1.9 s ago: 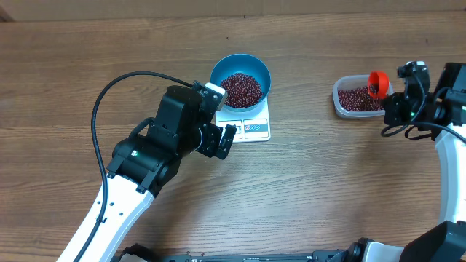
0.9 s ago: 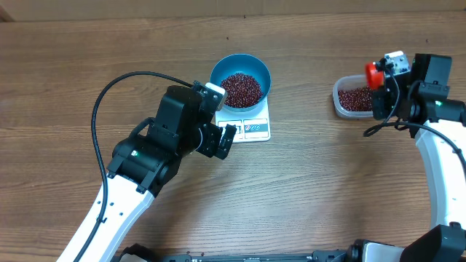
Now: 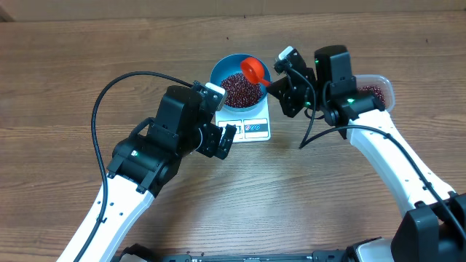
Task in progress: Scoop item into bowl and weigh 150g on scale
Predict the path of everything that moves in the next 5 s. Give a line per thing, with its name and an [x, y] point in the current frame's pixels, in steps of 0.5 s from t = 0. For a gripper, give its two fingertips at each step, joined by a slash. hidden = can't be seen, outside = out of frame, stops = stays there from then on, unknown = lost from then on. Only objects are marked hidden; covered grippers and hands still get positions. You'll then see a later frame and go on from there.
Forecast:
red scoop with blue handle: [257, 74] [259, 76] [260, 78] [258, 81] [256, 83] [248, 91] [242, 92] [244, 79] [248, 74] [251, 74] [252, 73]
robot's right gripper: [271, 89]/[271, 89] [279, 79]/[279, 79] [268, 86]/[268, 86] [266, 89]/[266, 89] [266, 92]/[266, 92] [258, 101]/[258, 101] [253, 101]/[253, 101] [255, 84]/[255, 84] [260, 86]/[260, 86] [263, 83]/[263, 83] [262, 83]/[262, 83]

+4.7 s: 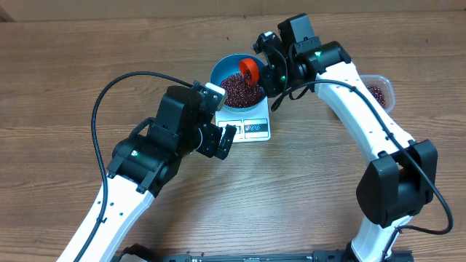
red scoop with blue handle: [253, 73] [252, 73] [250, 73] [252, 73] [254, 74] [256, 74] [255, 75] [254, 75] [257, 77] [261, 79] [291, 66]
robot's right gripper: [263, 82]/[263, 82] [262, 83]/[262, 83] [262, 83]/[262, 83] [262, 83]/[262, 83] [264, 85]/[264, 85] [267, 84]/[267, 84] [265, 85]/[265, 85] [265, 85]/[265, 85] [264, 88]/[264, 88] [272, 88]/[272, 88] [304, 77]/[304, 77]

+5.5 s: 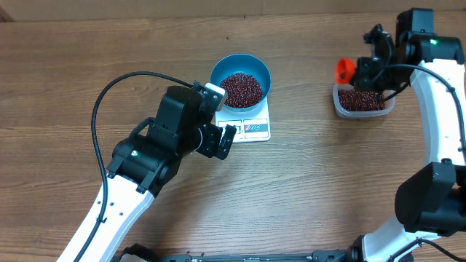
red scoop with blue handle: [349, 71] hidden hidden hidden [356, 95] [358, 97] [359, 101] [358, 103] [360, 103] stops
robot's right gripper: [356, 85]/[356, 85] [377, 94]/[377, 94] [384, 96]/[384, 96] [372, 93]/[372, 93] [358, 102]/[358, 102] [349, 102]/[363, 106] [343, 104]/[367, 111] [339, 105]/[369, 114] [345, 107]/[381, 113] [347, 112]/[384, 112] [344, 123]/[381, 123]

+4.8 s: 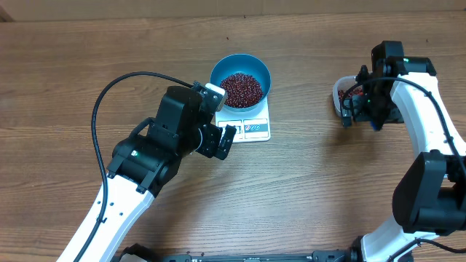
robot's right gripper: [347, 123]/[384, 123] [342, 122]/[378, 123] [349, 109]/[388, 114] [360, 106]/[402, 114] stops

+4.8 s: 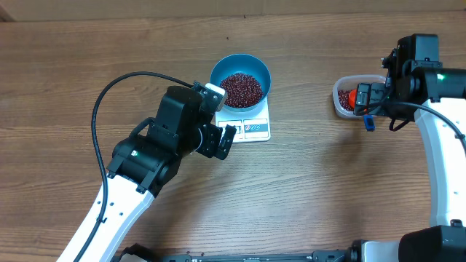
robot's left gripper: [196, 113]/[233, 130] [196, 113]/[233, 130] [193, 123]/[229, 140] [179, 150]/[215, 167] [160, 162]/[198, 179] [141, 155]/[181, 163] [128, 147]/[168, 149] [124, 150]/[162, 148] [126, 153]/[165, 153] stops

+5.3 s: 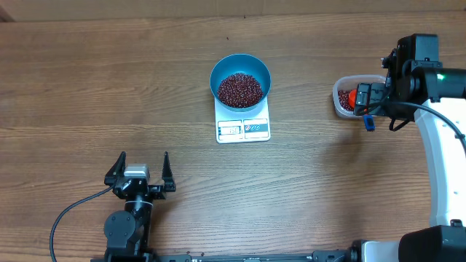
robot's right gripper: [360, 105]/[402, 113] [361, 97]/[403, 104] [362, 54]/[401, 66] [358, 69]/[392, 83] [355, 99]/[387, 109] [353, 125]/[384, 134] [354, 134]/[384, 143] [353, 142]/[382, 151] [354, 141]/[385, 150] [352, 143]/[388, 149] [352, 143]/[390, 148]

